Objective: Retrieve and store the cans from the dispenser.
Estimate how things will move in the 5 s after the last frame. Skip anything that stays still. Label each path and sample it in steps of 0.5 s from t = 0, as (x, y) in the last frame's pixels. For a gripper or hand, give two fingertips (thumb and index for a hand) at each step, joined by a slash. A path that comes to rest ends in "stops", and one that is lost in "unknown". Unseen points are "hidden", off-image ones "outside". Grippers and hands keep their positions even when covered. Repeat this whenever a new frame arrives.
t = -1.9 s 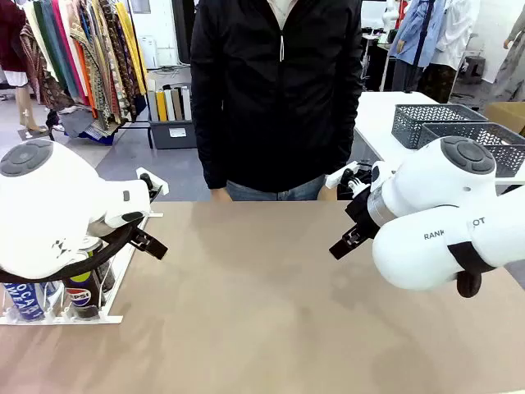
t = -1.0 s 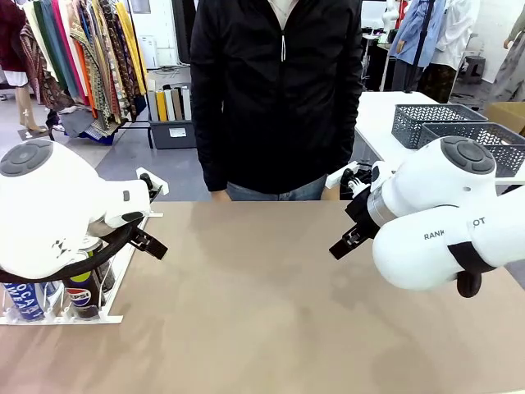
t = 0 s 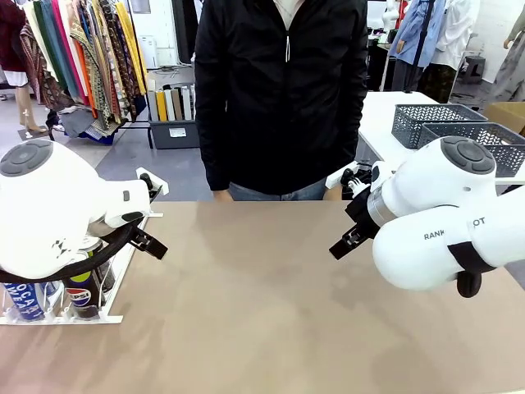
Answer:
gray perforated plastic basket: (473, 150) (473, 150) (473, 150) (473, 150) (473, 150) (471, 149) (459, 183) (413, 245) (410, 252) stops
hand on the left: (234, 211)/(228, 222) (243, 212)/(237, 224) (253, 213)/(247, 225) (322, 205)/(316, 218) (432, 142)/(445, 156) (450, 142)/(465, 152) (407, 161)/(416, 175) (353, 188)/(347, 212) (352, 192)/(346, 217) (291, 195)/(284, 204) (239, 205)/(232, 216)
hand on the right: (323, 206)/(328, 219) (329, 204)/(334, 216) (335, 202)/(341, 213) (356, 195)/(363, 198) (417, 117)/(416, 134) (423, 120)/(429, 131) (424, 141)/(426, 150) (410, 186)/(424, 191) (414, 193)/(420, 197) (349, 191)/(354, 195) (328, 198)/(333, 208)
robot's left gripper: (162, 257)/(135, 240) (173, 267)/(145, 253) (158, 230)/(146, 243) outside outside outside outside (28, 214)/outside (36, 235)/outside (73, 240)/(30, 238) (93, 262)/(48, 262)
robot's right gripper: (362, 236)/(336, 255) (375, 267)/(345, 278) (389, 244)/(375, 223) outside outside outside stops

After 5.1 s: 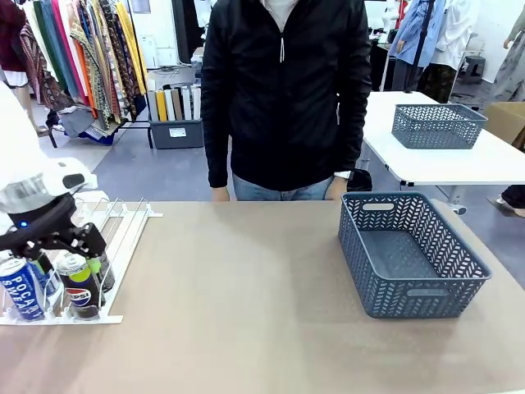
black and lime Pepsi can: (80, 285) (80, 285) (81, 285) (80, 285) (69, 259) (43, 192) (41, 183) (84, 197) (220, 243) (248, 269) (249, 268)
black and lime Pepsi can: (94, 263) (94, 263) (94, 263) (94, 263) (93, 264) (84, 281) (80, 285) stops
hand on the left: (230, 208)/(223, 220) (234, 209)/(227, 222) (231, 213)/(225, 225) (236, 214)/(230, 226) (251, 212)/(244, 224) (267, 206)/(261, 219) (268, 207)/(261, 220) (262, 211)/(256, 223) stops
hand on the right: (326, 200)/(332, 211) (324, 204)/(330, 215) (329, 203)/(335, 214) (334, 201)/(340, 213) (345, 202)/(351, 213) (358, 204)/(363, 215) (355, 205)/(361, 217) (349, 205)/(355, 217) stops
robot's left gripper: (94, 268)/(50, 268) (101, 279)/(57, 278) (100, 277)/(63, 278) (95, 279)/(66, 279) (84, 253)/(53, 254) (55, 178)/(19, 179) (52, 173)/(16, 175) (87, 183)/(53, 183) (238, 240)/(212, 236) (261, 267)/(237, 260) (263, 267)/(239, 259)

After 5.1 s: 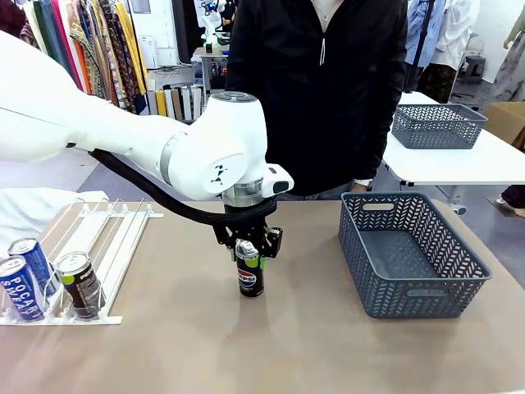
black and lime Pepsi can: (249, 268) (251, 267) (252, 266) (271, 251) (325, 228) (390, 227) (403, 227) stops
hand on the left: (259, 210)/(253, 222) (271, 196)/(266, 206) (278, 198)/(265, 209) (286, 229)/(257, 250) (333, 213)/(326, 231) (392, 206)/(406, 225) (353, 206)/(365, 223) (291, 207)/(293, 222) (228, 209)/(221, 222) stops
hand on the right: (347, 204)/(353, 215) (347, 204)/(353, 215) (347, 202)/(352, 214) (345, 198)/(350, 209) (344, 197)/(349, 209) outside outside outside (320, 202)/(326, 213) (322, 203)/(328, 215) (326, 203)/(332, 215)
robot's left gripper: (263, 267)/(239, 259) (268, 243)/(230, 233) (167, 208)/(128, 209) outside outside outside outside (32, 215)/(10, 240) (77, 243)/(34, 252) (82, 242)/(38, 250) (89, 250)/(45, 254)

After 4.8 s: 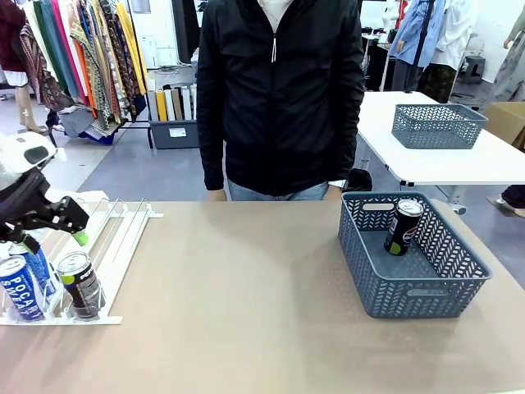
black and lime Pepsi can: (80, 285) (80, 285) (80, 285) (80, 285) (79, 286) (65, 257) (54, 238) (43, 218) (150, 224) (251, 261) (256, 260)
hand on the left: (227, 209)/(221, 222) (235, 211)/(229, 223) (258, 211)/(252, 223) (264, 211)/(258, 223) stops
hand on the right: (323, 204)/(329, 216) (331, 202)/(336, 213) (345, 202)/(350, 213) (354, 203)/(359, 214) stops
robot's left gripper: (84, 244)/(40, 251) (93, 259)/(48, 262) (98, 271)/(55, 273) (97, 275)/(61, 277) (93, 279)/(65, 280) (82, 256)/(51, 257) (51, 198)/(16, 201) (58, 208)/(23, 211) (168, 212)/(140, 209) (266, 261)/(243, 252) (268, 258)/(247, 249)

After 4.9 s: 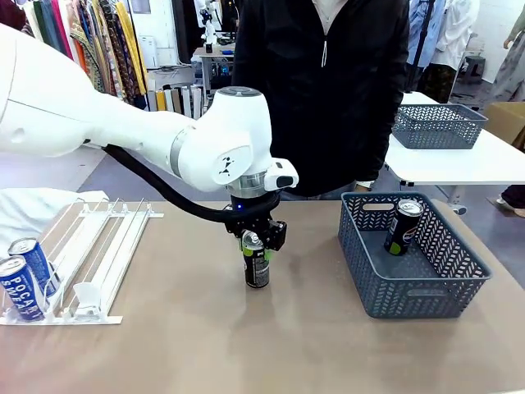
black and lime Pepsi can: (256, 259) (256, 261) (256, 262) (256, 262) (289, 251) (330, 237) (371, 223) stops
hand on the left: (263, 212)/(257, 224) (262, 212)/(255, 224) (260, 210)/(253, 222) (287, 188)/(282, 196) (320, 188)/(319, 196) (353, 194)/(356, 203) (386, 201)/(393, 211) (354, 178)/(353, 189) (260, 198)/(254, 211) (229, 211)/(222, 224) (228, 211)/(221, 224)
hand on the right: (351, 204)/(357, 216) (349, 204)/(355, 216) (348, 204)/(354, 216) (347, 203)/(353, 215) outside outside outside (346, 199)/(352, 211) (328, 202)/(334, 214) (322, 204)/(328, 216) (324, 202)/(330, 212)
robot's left gripper: (268, 259)/(247, 249) (269, 261)/(245, 250) (263, 219)/(227, 208) (109, 145)/(87, 163) outside outside outside outside outside outside (34, 258)/outside

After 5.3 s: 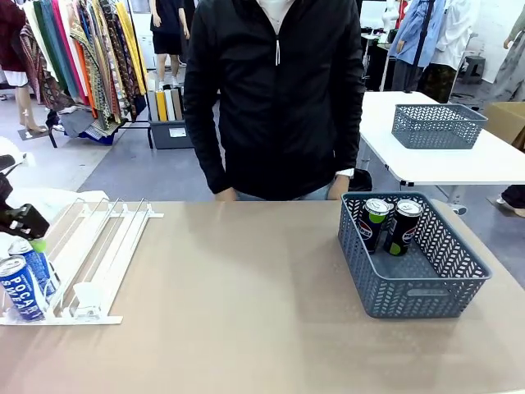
gray perforated plastic basket: (409, 254) (409, 254) (414, 238) (427, 211) (449, 181) (472, 151) stops
black and lime Pepsi can: (403, 227) (403, 227) (406, 214) (417, 193) (437, 171) (457, 150) stops
black and lime Pepsi can: (372, 226) (372, 226) (377, 212) (393, 189) (421, 167) (450, 144) stops
blue Pocari Sweat can: (22, 288) (22, 288) (21, 289) (20, 289) (20, 288) (20, 288) (10, 268) hidden hidden hidden (225, 209)
blue Pocari Sweat can: (35, 268) (35, 268) (35, 268) (35, 268) (35, 268) (35, 268) (33, 274) (21, 289) stops
hand on the left: (238, 204)/(231, 217) (318, 197)/(310, 220) (354, 183)/(353, 209) (375, 169)/(384, 190) (421, 157)/(430, 171) (468, 145)/(477, 151) (403, 162)/(401, 175) (261, 209)/(253, 222) (214, 211)/(207, 223) outside outside
hand on the right: (329, 197)/(336, 204) (396, 191)/(411, 206) (417, 181)/(436, 193) (413, 164)/(430, 173) (419, 144)/(428, 153) (425, 124)/(427, 133) (407, 148)/(402, 156) (345, 199)/(354, 208) (322, 204)/(328, 216) (325, 202)/(332, 213) (327, 199)/(335, 210)
robot's left gripper: (41, 251)/outside (37, 264)/outside (33, 278)/outside (35, 283)/outside (31, 284)/outside (31, 281)/(2, 282) outside outside outside (36, 172)/(2, 174) (256, 215)/(232, 207)

